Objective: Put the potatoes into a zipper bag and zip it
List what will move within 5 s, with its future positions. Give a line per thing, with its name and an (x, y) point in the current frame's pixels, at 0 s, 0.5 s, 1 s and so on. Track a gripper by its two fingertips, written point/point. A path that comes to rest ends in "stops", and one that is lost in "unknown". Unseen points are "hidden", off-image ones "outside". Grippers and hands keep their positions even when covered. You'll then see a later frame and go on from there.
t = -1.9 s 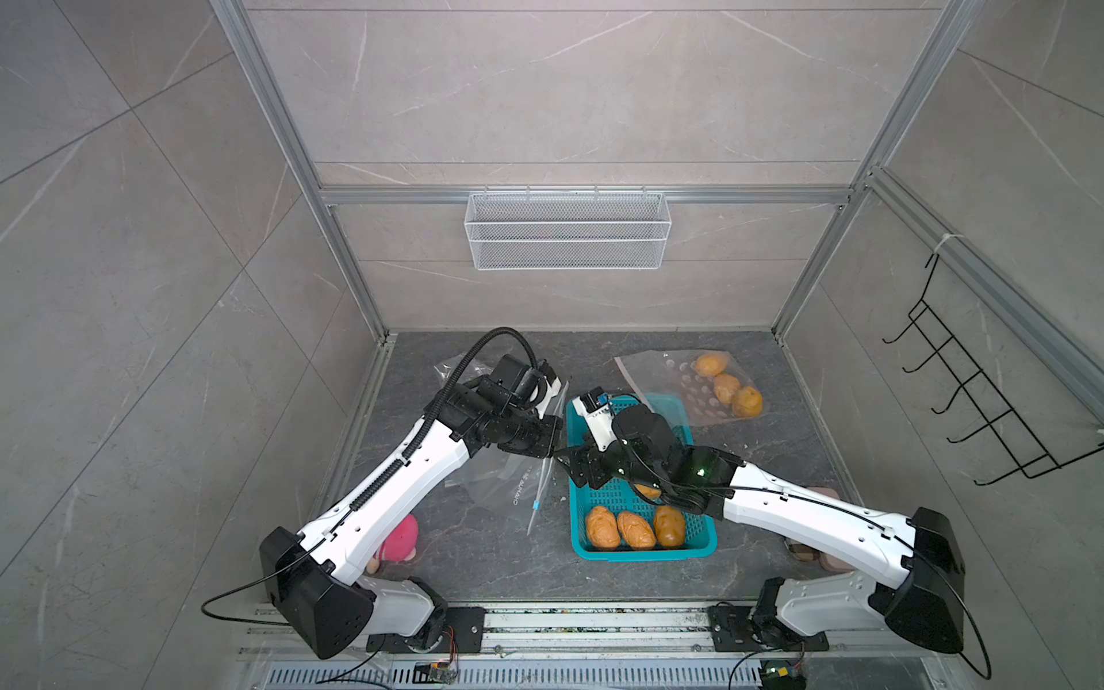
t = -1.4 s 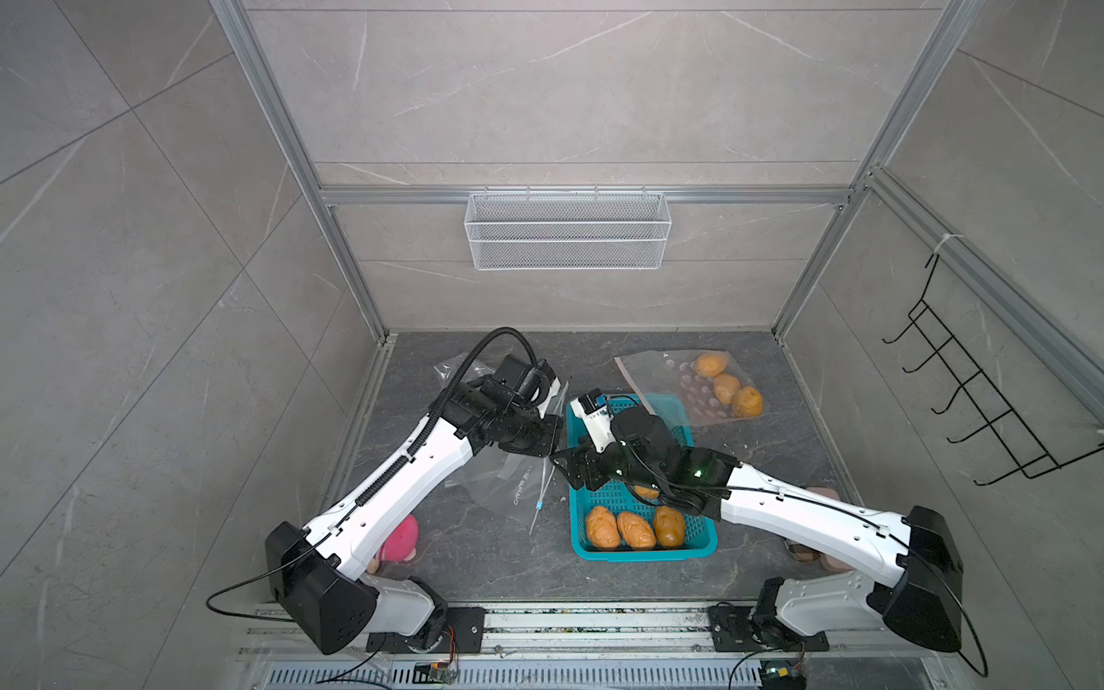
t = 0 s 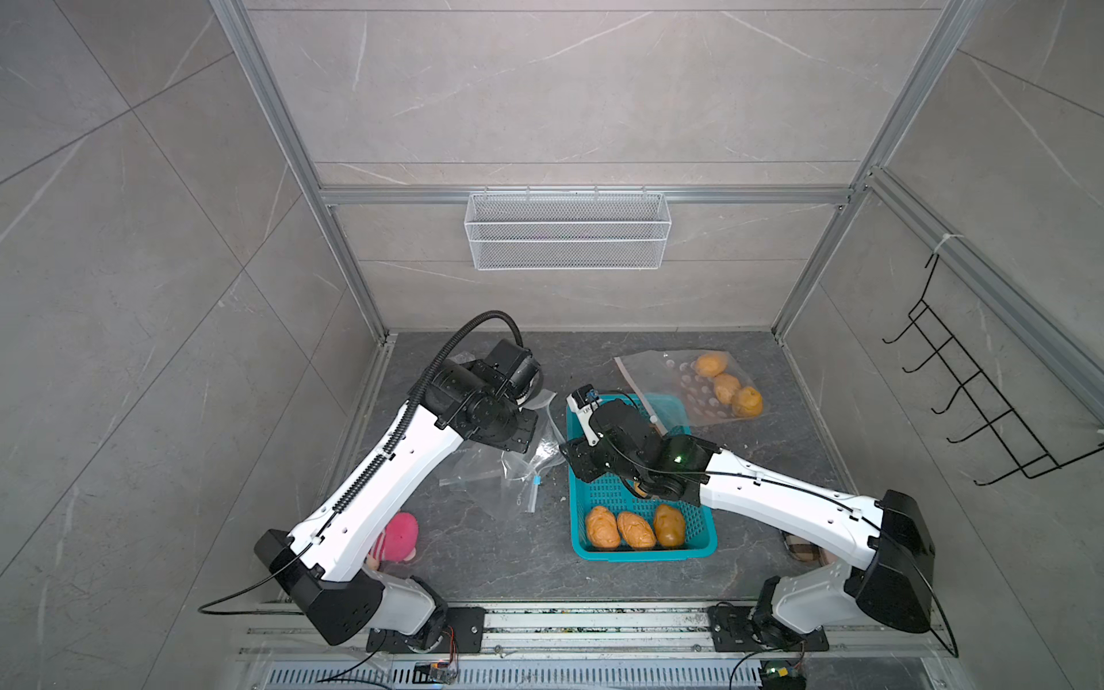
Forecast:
orange-brown potato: (652, 486) (652, 486) (652, 486) (652, 486) (652, 486) (652, 488) (647, 495) (639, 496) (629, 482) (605, 449) (568, 420)
robot's right gripper: (561, 448)/(582, 437) (555, 451)/(581, 435) (591, 441)/(621, 423) (628, 485)/(657, 469) (637, 492)/(664, 472) (636, 490)/(657, 476) (620, 487)/(642, 476) (617, 495)/(640, 482) (620, 492)/(637, 483) (589, 440)/(600, 433) (548, 402)/(555, 401)

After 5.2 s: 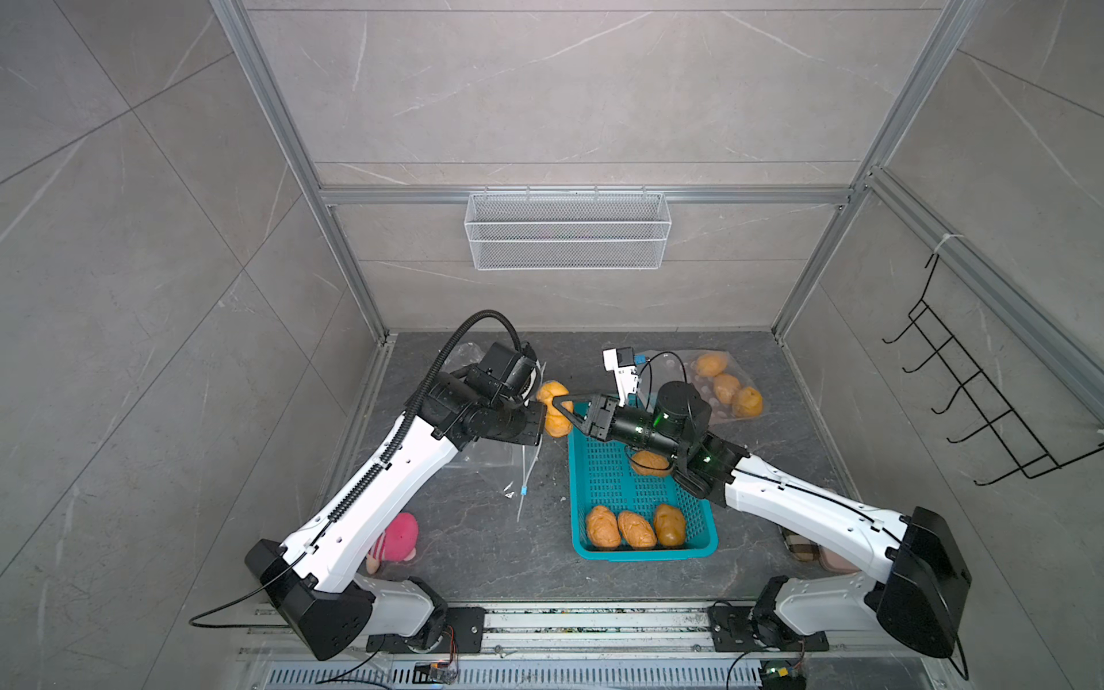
robot's right gripper: (554, 400)/(560, 401) (566, 397)/(572, 400) (558, 393)/(564, 397) (558, 392)/(563, 396) (566, 406)/(571, 411) (569, 409)/(575, 412) (554, 426)/(560, 429) (551, 441)/(559, 443) (554, 427)/(562, 429) (552, 411)/(561, 413) (558, 409)/(570, 410)

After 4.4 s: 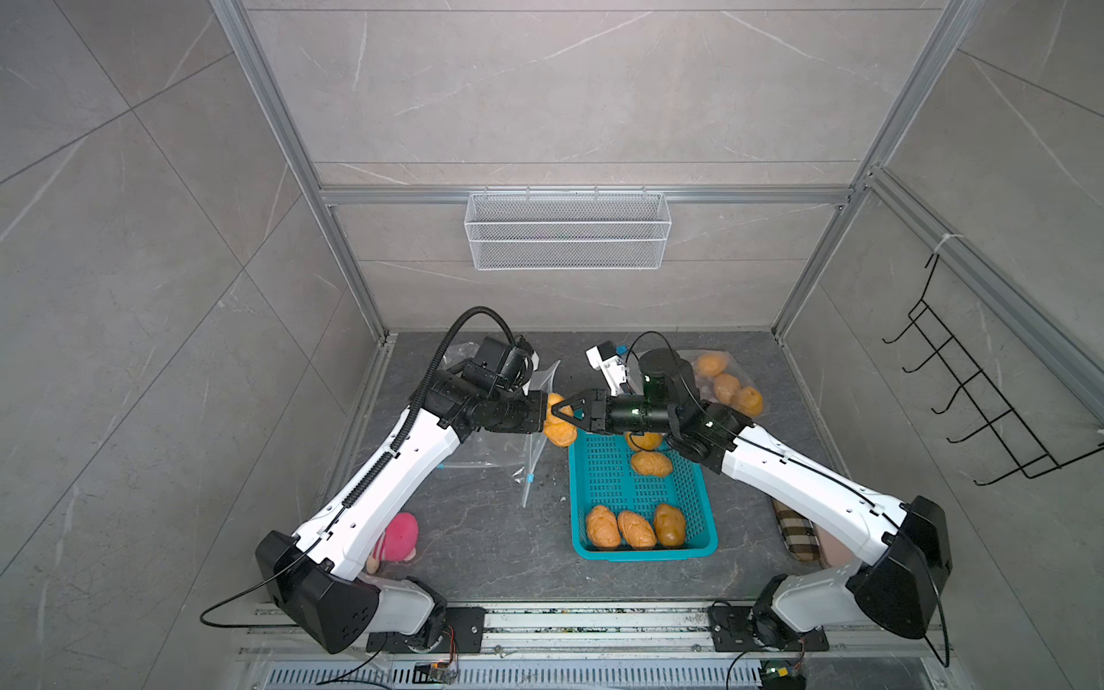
clear zipper bag: (495, 430) (504, 439) (514, 448) (507, 445) (508, 440) (504, 444) (498, 444) (494, 441) (490, 439) (491, 444) (497, 455)
orange-brown potato: (559, 421) (561, 422) (563, 424) (562, 443) (567, 432) (573, 430) (570, 433) (560, 432) stops
robot's left gripper: (543, 418)/(544, 418) (542, 422)/(543, 422) (551, 428)/(552, 428) (547, 427)/(548, 427) (551, 427)/(552, 427) (546, 437)/(547, 437) (539, 435)/(539, 435) (537, 438)/(538, 438) (534, 432)/(534, 433) (534, 438)/(535, 438) (542, 447)/(543, 447)
robot's right gripper: (553, 411)/(561, 413) (557, 411)/(568, 412) (557, 409)/(571, 410) (553, 434)/(567, 432) (557, 429)/(571, 427) (565, 422)/(578, 421) (565, 420)/(575, 419) (551, 426)/(560, 426) stops

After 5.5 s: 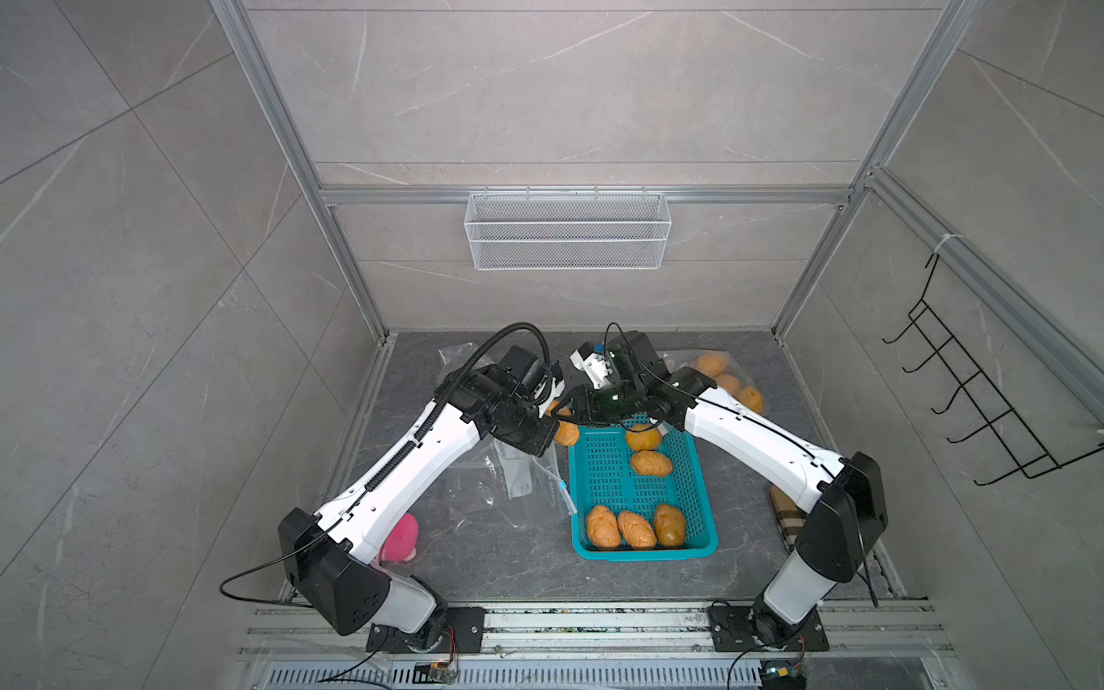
clear zipper bag: (507, 461) (490, 440) (509, 441) (514, 436) (514, 433) (514, 430) (515, 431) (516, 433) (520, 436) stops
orange-brown potato: (562, 424) (587, 420) (587, 426) (584, 427) (579, 437) (571, 446) (568, 446) (568, 439) (567, 425) (565, 416) (565, 412)
robot's left gripper: (544, 442)/(545, 442) (518, 408)/(518, 409) (555, 434)/(555, 435) (564, 431)/(564, 431) (564, 425)/(565, 425) (560, 413)/(560, 413) (554, 419)/(555, 419) (554, 419)/(555, 419) (560, 426)/(561, 427) stops
robot's right gripper: (553, 415)/(565, 416) (584, 415)/(597, 413) (585, 422)/(593, 416) (583, 423)/(587, 415) (581, 436)/(584, 428) (563, 451)/(567, 443) (563, 438)/(572, 433) (561, 432)/(572, 430) (559, 417)/(570, 416) (558, 404)/(568, 406) (554, 398)/(566, 402)

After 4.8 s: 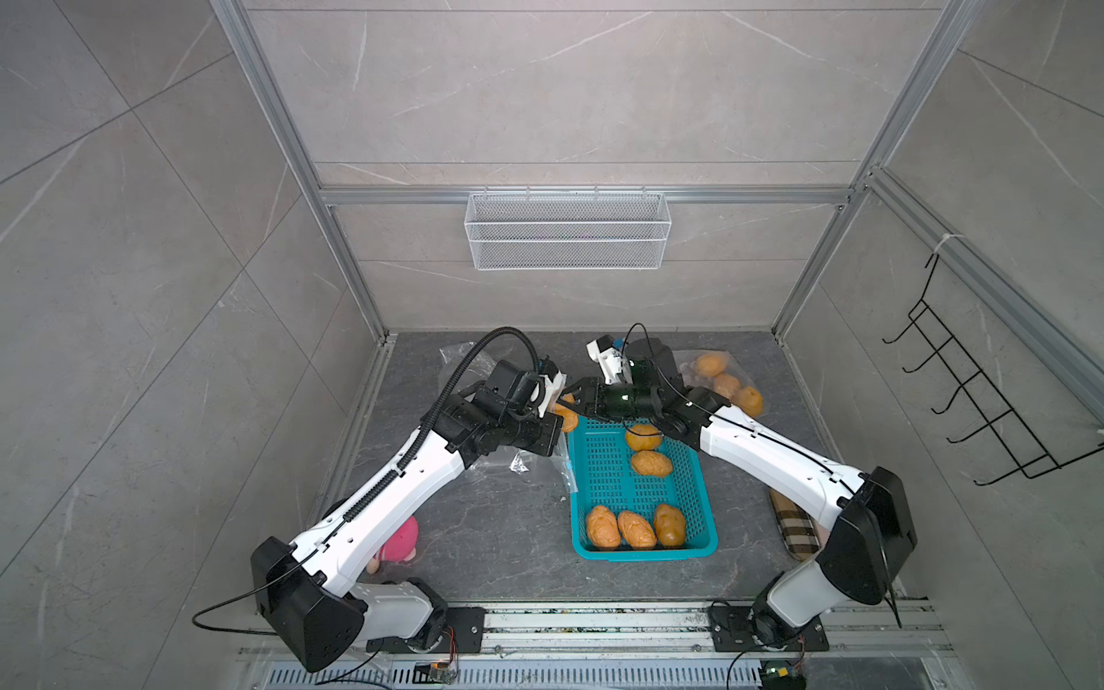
orange-brown potato: (564, 412) (566, 412) (568, 419) (572, 423) (573, 423) (573, 424) (562, 442) (549, 463) (544, 464) (541, 459) (532, 457)
robot's left gripper: (558, 434)/(559, 434) (564, 431)/(564, 432) (560, 434)/(561, 434) (573, 432)/(573, 432) (575, 430)/(576, 430) (572, 428)/(573, 428) (572, 425)/(573, 425) (570, 428)/(570, 428) (567, 429)/(568, 429) (562, 424)/(563, 424) (530, 413)/(531, 413)
robot's right gripper: (556, 398)/(566, 401) (553, 399)/(566, 403) (566, 409)/(574, 412) (568, 411)/(577, 414) (568, 407)/(580, 411) (572, 414)/(581, 417) (572, 425)/(576, 426) (585, 420)/(598, 417) (577, 419)/(585, 417) (568, 418)/(573, 418) (558, 401)/(559, 401)

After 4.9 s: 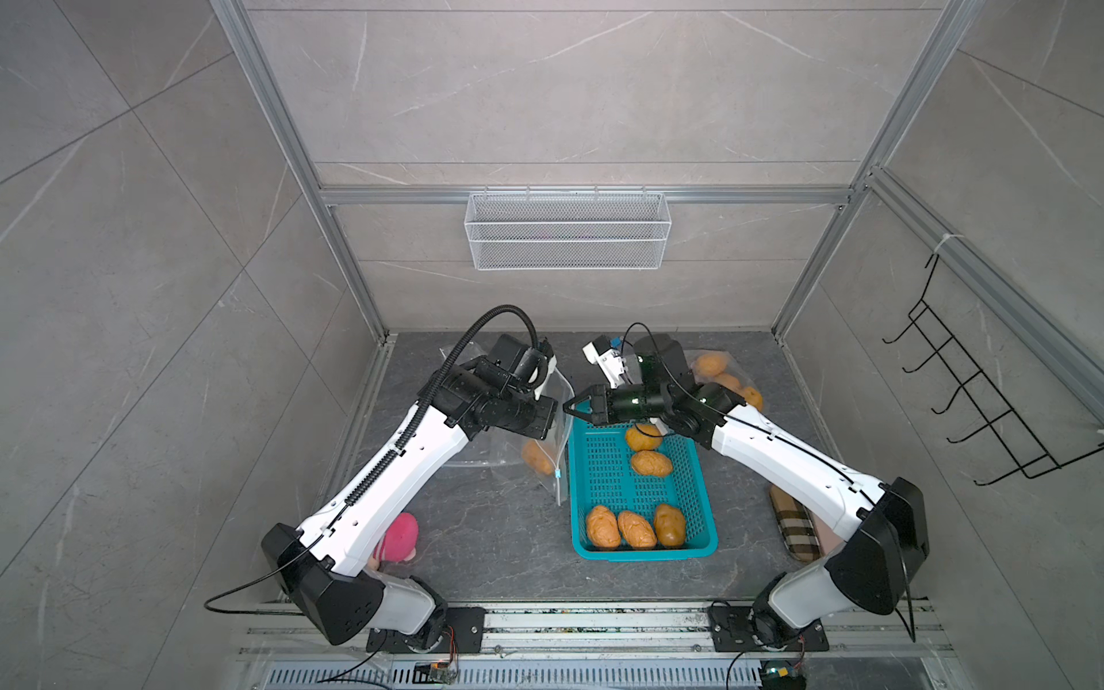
orange-brown potato: (538, 455) (509, 465) (480, 474) (488, 473) stops
orange-brown potato: (650, 462) (650, 462) (650, 462) (650, 462) (650, 462) (650, 462) (650, 462) (650, 462) (650, 462) (637, 457) (618, 450)
robot's left gripper: (543, 418)/(544, 419) (495, 393)/(496, 393) (509, 434)/(510, 434) (533, 422)/(534, 423) stops
robot's right gripper: (564, 409)/(565, 409) (547, 402)/(548, 402) (566, 436)/(567, 436) (582, 441)/(589, 440) (581, 433)/(596, 430) (620, 443)/(646, 436) (632, 465)/(660, 453) (635, 464)/(659, 453) (634, 464)/(659, 453) (626, 464)/(648, 455) (600, 424)/(617, 417)

